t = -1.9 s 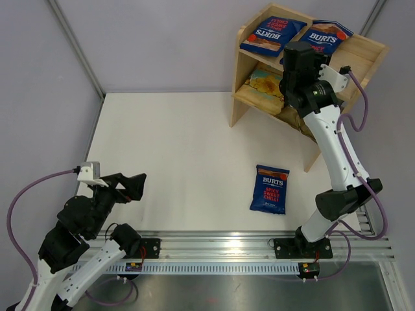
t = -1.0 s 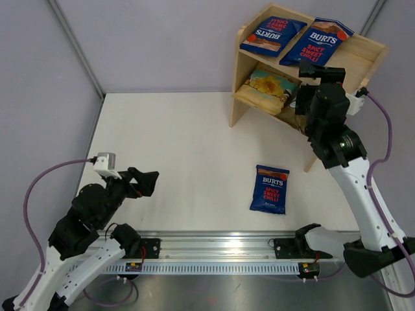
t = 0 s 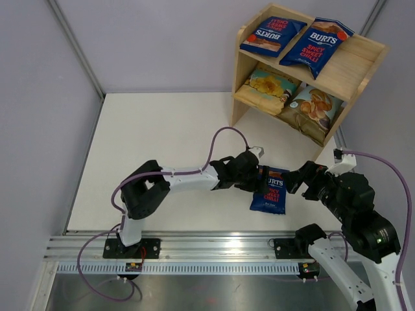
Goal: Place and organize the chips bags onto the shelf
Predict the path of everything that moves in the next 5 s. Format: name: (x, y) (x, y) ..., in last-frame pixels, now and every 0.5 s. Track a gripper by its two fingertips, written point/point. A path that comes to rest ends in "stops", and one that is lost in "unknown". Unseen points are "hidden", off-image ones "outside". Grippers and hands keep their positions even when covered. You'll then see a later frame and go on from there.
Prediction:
blue Burts chips bag: (270, 189) (270, 190) (249, 182) (235, 160) (232, 149) (234, 143) (238, 141) (240, 141) (247, 132) (269, 83) (309, 34)
robot's left gripper: (251, 186)/(268, 190) (260, 191)/(264, 192) (241, 184)/(241, 184) (228, 163)/(228, 163) (225, 155)/(225, 155) (229, 152)/(229, 152) (232, 150)/(232, 150) (230, 148)/(235, 148) (179, 140)/(195, 140) (149, 160)/(175, 164) (151, 174)/(175, 184)
robot's right gripper: (283, 174)/(304, 178) (287, 177)/(308, 180) (277, 179)/(295, 182) (251, 183)/(261, 187) (240, 177)/(243, 178) (232, 167)/(234, 167) (236, 161)/(238, 160) (241, 157)/(241, 157) (244, 146)/(244, 146) (262, 88)/(263, 88) (302, 30)/(302, 31)

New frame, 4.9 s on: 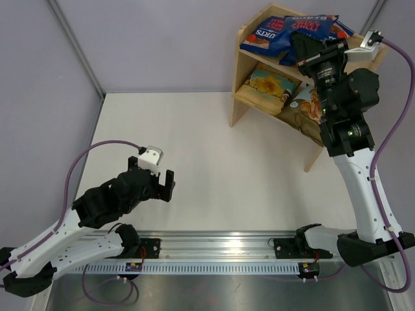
blue Burts chips bag: (303, 34) (343, 40) (354, 58) (350, 57) (345, 56) (343, 63) stops
robot's left gripper: (150, 173)/(174, 182) (153, 174)/(176, 185) (155, 174)/(177, 185) (155, 174)/(178, 185) (155, 174)/(178, 185) (155, 174)/(178, 185) (156, 175)/(178, 185) (156, 175)/(179, 186) (151, 174)/(175, 183) (132, 170)/(159, 173) (125, 168)/(152, 167)
robot's right gripper: (296, 33)/(296, 34) (333, 39)/(333, 40) (337, 72)/(337, 73) (338, 65)/(338, 66) (334, 55)/(334, 56) (336, 67)/(336, 68) (337, 69)/(333, 80) (336, 78)/(334, 84) (331, 80)/(330, 85) (330, 73)/(327, 89) (310, 77)/(311, 94)

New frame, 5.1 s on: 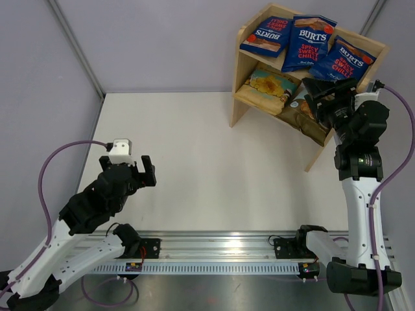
robot's left gripper: (127, 167)/(153, 166) (131, 166)/(157, 166) (132, 166)/(158, 167) (135, 166)/(160, 168) (135, 167)/(160, 169) (136, 167)/(161, 169) (129, 166)/(155, 166) (116, 165)/(143, 162) (99, 162)/(128, 158) (103, 169)/(131, 166) (107, 166)/(133, 162)
robot's right gripper: (305, 79)/(307, 95) (285, 83)/(287, 91) (284, 72)/(285, 77) (282, 66)/(282, 68) (278, 62)/(278, 62) (270, 59)/(272, 70) (252, 79)/(261, 94) (247, 130)/(266, 130) (290, 161)/(314, 158) (299, 168)/(325, 169) (299, 167)/(325, 169)

